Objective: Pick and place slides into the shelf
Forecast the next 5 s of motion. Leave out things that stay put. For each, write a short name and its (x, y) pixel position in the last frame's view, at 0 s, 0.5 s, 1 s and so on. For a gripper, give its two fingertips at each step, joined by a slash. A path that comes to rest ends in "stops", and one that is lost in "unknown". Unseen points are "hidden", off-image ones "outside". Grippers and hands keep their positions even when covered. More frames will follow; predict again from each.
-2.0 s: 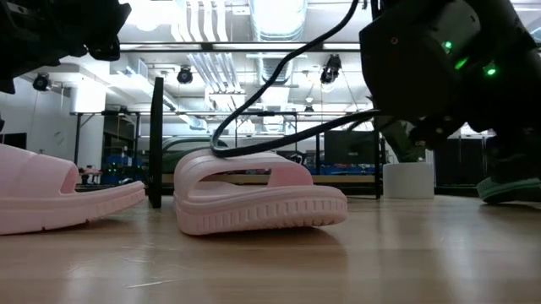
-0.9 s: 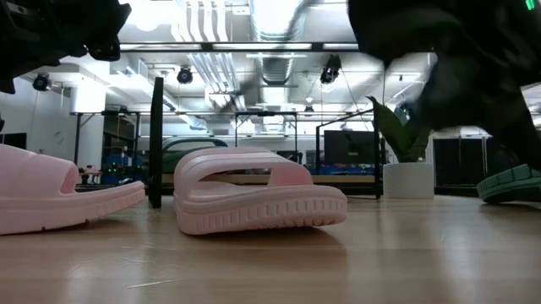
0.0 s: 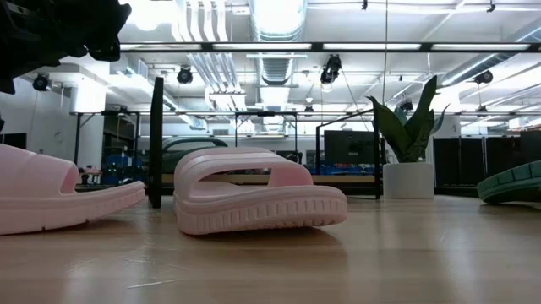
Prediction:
dark green slide sandal: (534, 179) (534, 179) (534, 179) (534, 179) (534, 179) (535, 176) (534, 176) (533, 175) (533, 175) (526, 167) (490, 138)
robot's right gripper: outside outside outside outside outside outside outside outside outside outside (503, 39)/(503, 39)

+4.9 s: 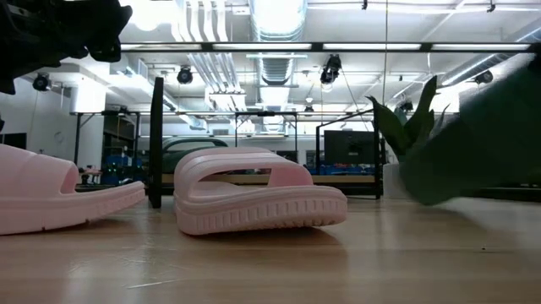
dark green slide sandal: (494, 138) (475, 138) (407, 175) (391, 184) (391, 184) (391, 184) (391, 184) (391, 177) (388, 141) (385, 105) (367, 53)
robot's right gripper: (531, 69)/(531, 69) outside outside outside (364, 26)/(370, 38) (373, 98)/(372, 97) (388, 158)/(380, 139) (392, 174)/(385, 155) (393, 164)/(389, 156) (399, 149)/(398, 149) (355, 52)/(355, 51)

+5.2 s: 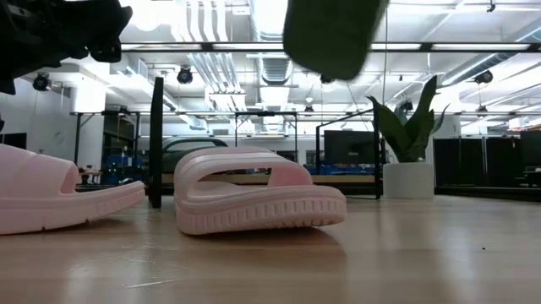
dark green slide sandal: (336, 8) (331, 2) (321, 3) hidden hidden hidden hidden hidden hidden hidden (303, 48)
robot's left gripper: (132, 16)/(122, 12) (131, 15)/(121, 12) outside outside outside outside outside outside outside outside (254, 40)/(254, 41)

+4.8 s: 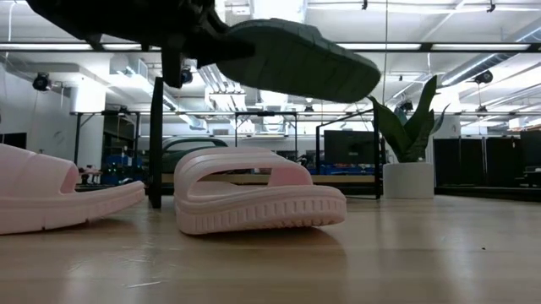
dark green slide sandal: (298, 60) (312, 30) (323, 10) (325, 3) (343, 5) (348, 16) (343, 33) (347, 35) (353, 35) (308, 45) (312, 41)
robot's left gripper: (252, 38)/(252, 40) (255, 8)/(255, 9) outside outside outside outside outside outside/(295, 7) outside (275, 17)/(275, 17) (263, 39)/(263, 39)
robot's right gripper: outside outside outside (373, 6)/outside outside (397, 41)/(395, 35) (392, 52)/(390, 46) (394, 52)/(391, 46) (393, 51)/(391, 45) (400, 36)/(395, 20) (373, 5)/outside

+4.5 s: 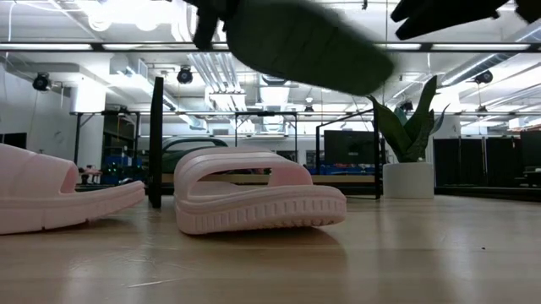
dark green slide sandal: (308, 45) (312, 41) (316, 38) (319, 34) (317, 31) (324, 33) (339, 33) (334, 18) (310, 5) (308, 12) (305, 20)
robot's left gripper: (275, 17)/(275, 17) (263, 39)/(263, 39) (281, 18)/(281, 18) outside outside outside outside outside outside outside outside
robot's right gripper: (400, 36)/(395, 20) (373, 5)/outside (338, 14)/outside (315, 5)/outside (309, 8)/(307, 2) (312, 2)/outside (339, 4)/(338, 1) outside outside outside outside

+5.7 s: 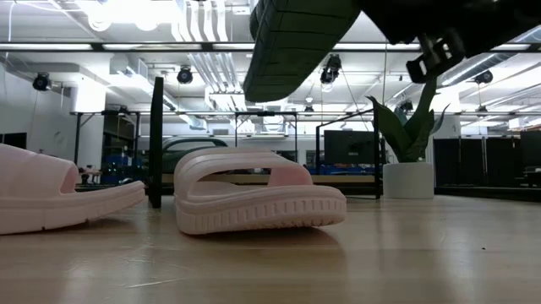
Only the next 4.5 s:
dark green slide sandal: (298, 35) (298, 51) (277, 71) (276, 76) (274, 82) (273, 86) (274, 87) (276, 90) (280, 91) (273, 88)
robot's left gripper: outside (244, 1)/(240, 2) (245, 6)/(242, 6) (247, 10)/(249, 7) (255, 31)/(259, 34) (260, 45)/(264, 48) (259, 57)/(261, 60) (258, 58)/(260, 61) (265, 71)/(265, 71) (256, 56)/(256, 56)
robot's right gripper: outside (343, 20)/(342, 17) (317, 48)/(316, 45) (307, 53)/(306, 51) (306, 60)/(305, 58) (306, 61)/(305, 59) (305, 61)/(304, 59) (305, 60)/(304, 58) (305, 57)/(304, 54) (312, 32)/(309, 24)

